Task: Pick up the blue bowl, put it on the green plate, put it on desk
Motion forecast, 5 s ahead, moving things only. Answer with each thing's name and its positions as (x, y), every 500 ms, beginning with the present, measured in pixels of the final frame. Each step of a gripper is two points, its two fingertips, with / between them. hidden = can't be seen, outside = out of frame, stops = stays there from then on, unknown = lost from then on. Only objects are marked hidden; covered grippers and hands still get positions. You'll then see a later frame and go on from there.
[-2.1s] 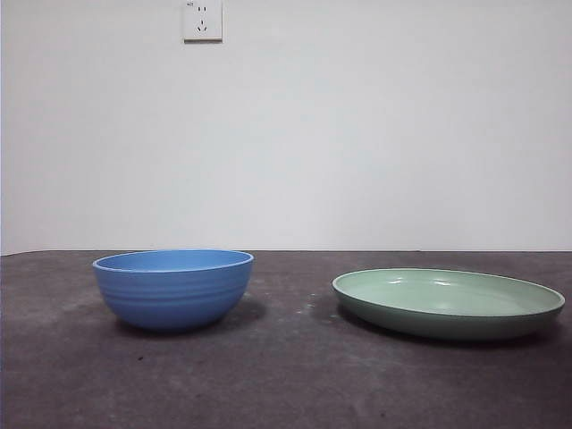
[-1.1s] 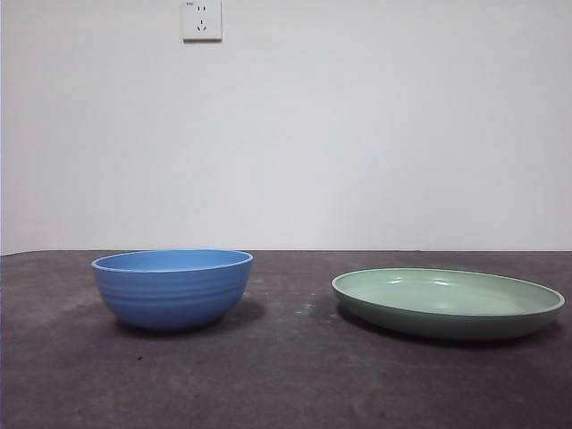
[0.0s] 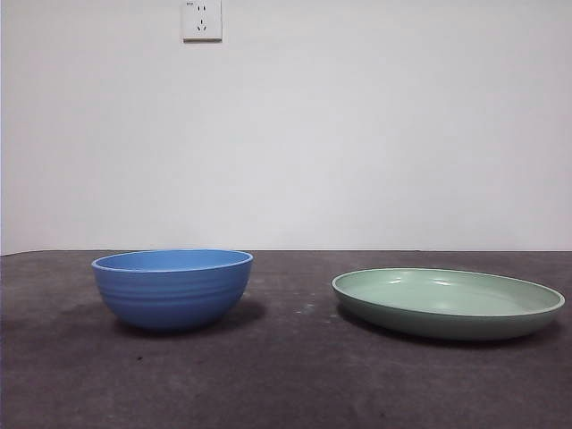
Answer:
blue bowl: (173, 290) (173, 290) (173, 290) (173, 290) (173, 290) (173, 290) (172, 290) (171, 282) (264, 251) (381, 231) (426, 263)
left gripper: outside (5, 53)/(12, 45) (32, 14)/(64, 0) (32, 32)/(89, 10) (24, 125)/(90, 72) (63, 206)/(130, 185) (86, 280)/(141, 273) (113, 266)/(122, 263) (204, 237)/(212, 233) (318, 222)/(326, 217) (360, 250)/(368, 247)

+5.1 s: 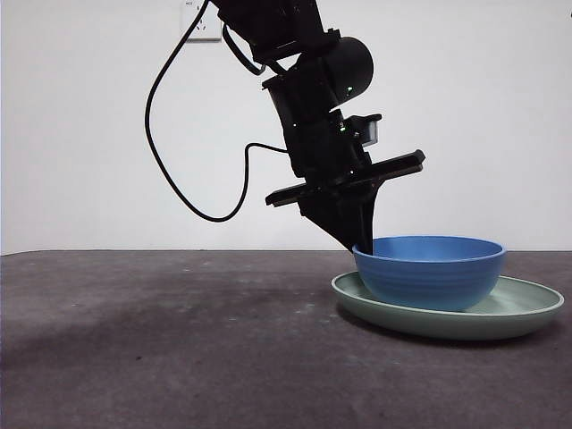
left gripper: (362, 259)/(370, 256) (351, 266)/(388, 259) (312, 121)/(349, 107) (235, 34)/(269, 20) (163, 60)/(193, 30) (140, 104)/(168, 56) (144, 101)/(172, 53) stops
right gripper: outside outside outside outside outside outside outside outside (522, 256)/(570, 272) (519, 293)/(557, 302) (527, 300)/(541, 303)

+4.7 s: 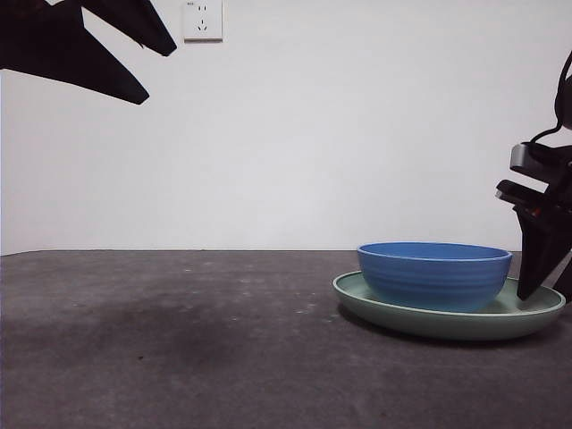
blue bowl: (434, 279) (431, 278) (419, 243) (357, 201) (297, 209) (261, 258) (251, 277) stops
green plate: (449, 304) (448, 304) (436, 270) (370, 228) (308, 237) (271, 284) (261, 302) stops
right gripper: (521, 298)/(551, 303) (529, 300)/(537, 302) (516, 253)/(524, 256) (453, 219)/(460, 222) (396, 228)/(403, 230) (362, 274)/(370, 277) (349, 290)/(365, 298) (347, 279)/(373, 291) (368, 217)/(399, 231) (397, 99)/(427, 120) (437, 57)/(464, 89)

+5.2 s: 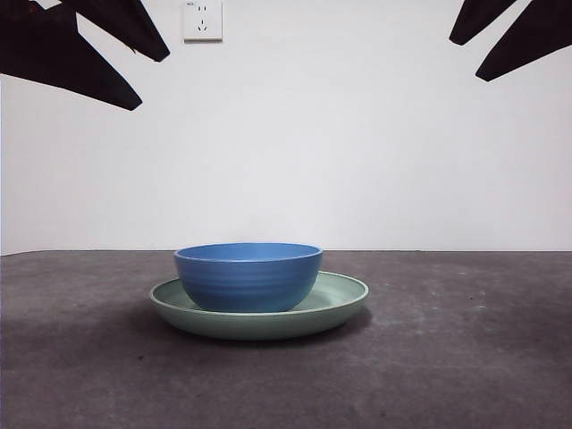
left gripper: (137, 106)/(164, 58) (138, 103)/(163, 61) (147, 88)/(154, 79) (142, 75)/(149, 66) (135, 55)/(143, 46) outside outside outside outside outside outside
right gripper: (455, 41)/(482, 78) (456, 43)/(480, 75) (463, 55)/(471, 63) stops

